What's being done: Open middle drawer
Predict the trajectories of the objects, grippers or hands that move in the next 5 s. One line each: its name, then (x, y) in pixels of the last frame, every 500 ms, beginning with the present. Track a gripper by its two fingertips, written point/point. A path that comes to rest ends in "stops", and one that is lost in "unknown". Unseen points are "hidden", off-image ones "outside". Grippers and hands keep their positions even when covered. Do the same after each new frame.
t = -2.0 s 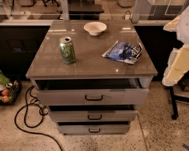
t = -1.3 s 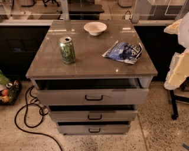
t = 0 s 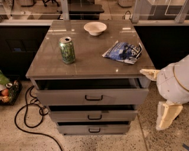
robot gripper: (140, 71)/(158, 129) (140, 72)/(157, 129) (139, 77)/(154, 132) (138, 89)/(153, 140) (134, 99)/(149, 145) (127, 104)/(142, 148) (122, 106)/(137, 150) (117, 110)/(128, 150) (112, 113)/(121, 150) (106, 115)/(115, 150) (100, 116)/(110, 150)

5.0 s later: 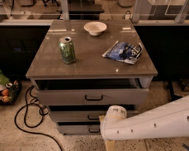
robot gripper: (100, 116)/(110, 150) (97, 116)/(107, 150) (95, 116)/(104, 150) (92, 116)/(101, 149) (90, 115)/(99, 148) (91, 114)/(98, 147) (91, 115)/(98, 147) (91, 115)/(98, 147) (92, 114)/(98, 146) (92, 114)/(98, 144) (92, 113)/(98, 143)

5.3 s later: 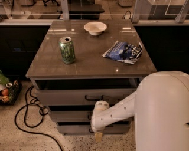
gray drawer with black handle: (93, 114) (93, 115) (93, 119) (93, 118) (93, 118) (93, 119) (93, 120) (93, 121) (93, 122) stops
robot gripper: (92, 112)/(98, 142) (94, 116)/(96, 127) (94, 124)/(95, 128) (94, 123)/(95, 127) (94, 123)/(95, 127) (94, 124)/(95, 128) (94, 126)/(95, 129) (94, 128)/(95, 132) (94, 131)/(95, 135) (94, 132)/(95, 136) (94, 133)/(95, 137)

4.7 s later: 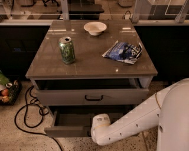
gray drawer with black handle: (93, 123) (93, 124) (93, 124) (93, 124) (93, 124) (93, 118) (93, 118) (93, 118) (93, 119) (93, 123) (93, 123)
robot gripper: (94, 132)/(95, 136) (94, 133)/(95, 137) (94, 134)/(95, 137) (94, 133)/(95, 138) (94, 132)/(95, 141) (93, 123)/(98, 150) (93, 123)/(98, 150) (92, 124)/(97, 146) (92, 124)/(95, 142) (94, 132)/(95, 136) (94, 132)/(95, 136)

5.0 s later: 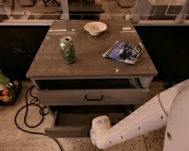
gray drawer with black handle: (93, 123) (93, 123) (93, 123) (93, 123) (93, 123) (93, 123) (93, 123) (93, 123) (93, 121) (93, 119) (93, 119)
robot gripper: (94, 132)/(95, 136) (94, 132)/(95, 136) (94, 132)/(95, 136) (94, 132)/(95, 136) (94, 132)/(95, 136) (94, 132)/(95, 136) (94, 132)/(95, 136) (94, 129)/(97, 147) (94, 126)/(98, 150) (93, 125)/(98, 150) (92, 126)/(95, 141)

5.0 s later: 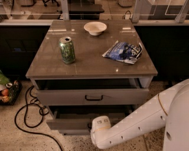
robot gripper: (92, 126)/(95, 141) (93, 130)/(94, 134) (93, 130)/(94, 134) (93, 129)/(94, 133) (96, 127)/(97, 131) (100, 123)/(101, 127) (106, 117)/(107, 121) (106, 114)/(107, 118) (107, 113)/(107, 117) (107, 114)/(108, 117) (105, 117)/(106, 120)

